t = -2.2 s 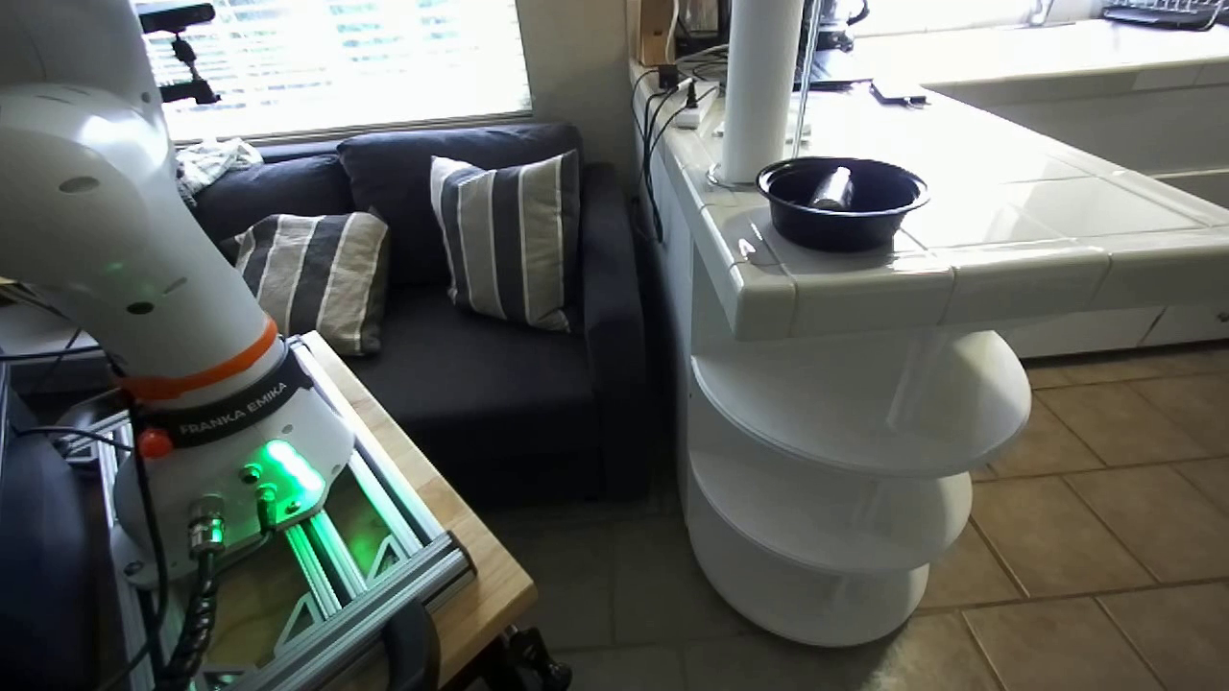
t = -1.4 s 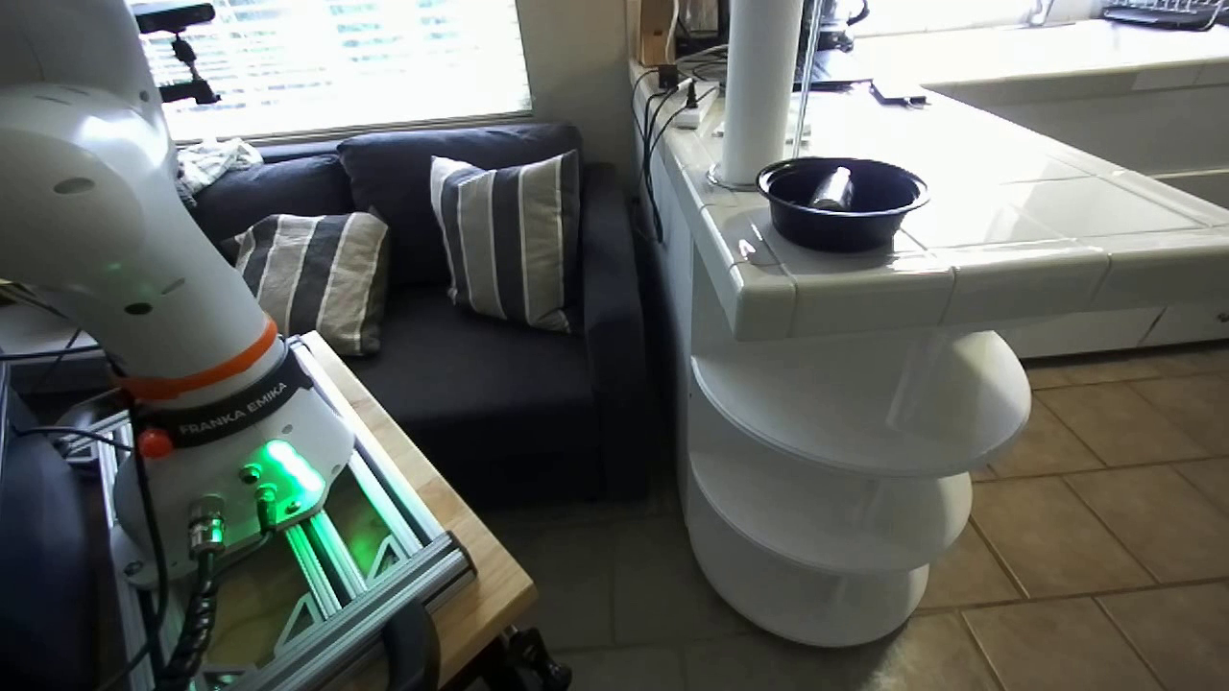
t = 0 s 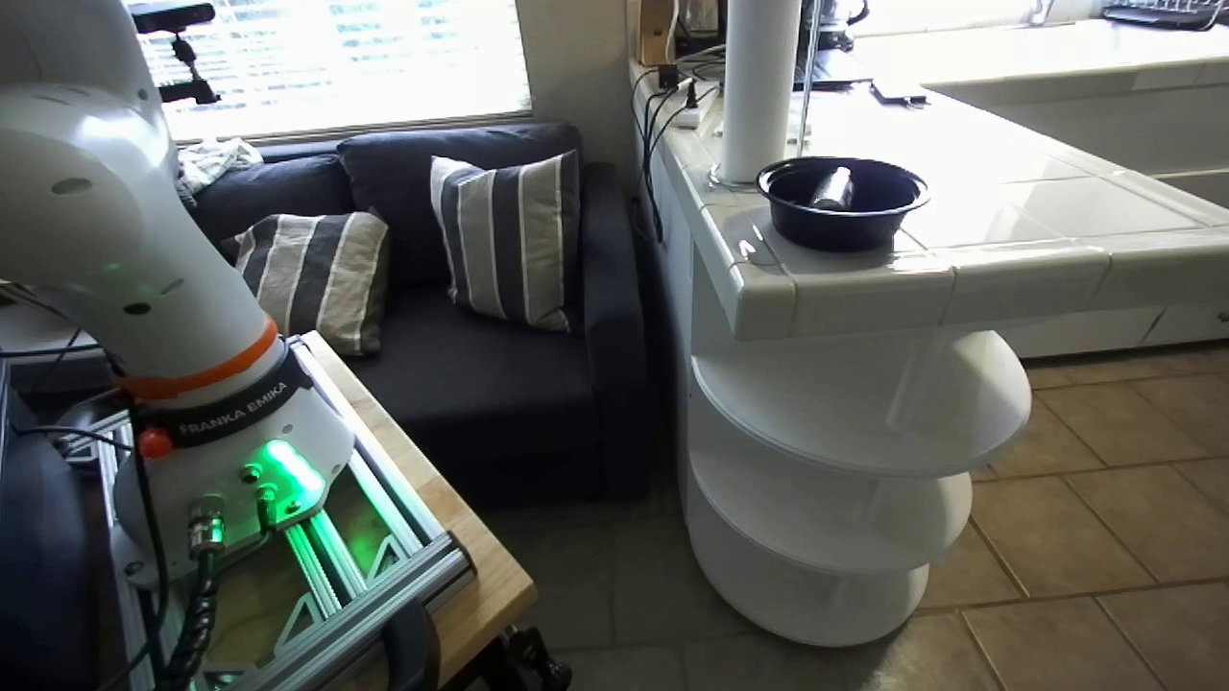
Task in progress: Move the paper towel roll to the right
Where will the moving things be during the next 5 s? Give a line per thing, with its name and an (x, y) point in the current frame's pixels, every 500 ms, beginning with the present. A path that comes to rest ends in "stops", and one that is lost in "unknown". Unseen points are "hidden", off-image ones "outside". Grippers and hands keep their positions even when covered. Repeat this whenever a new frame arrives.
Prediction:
white paper towel roll on metal holder: (759, 86) (806, 74) (853, 62) (909, 56) (988, 76) (1025, 86) (1025, 94) (1025, 103) (1022, 109) (1014, 113) (1012, 113)

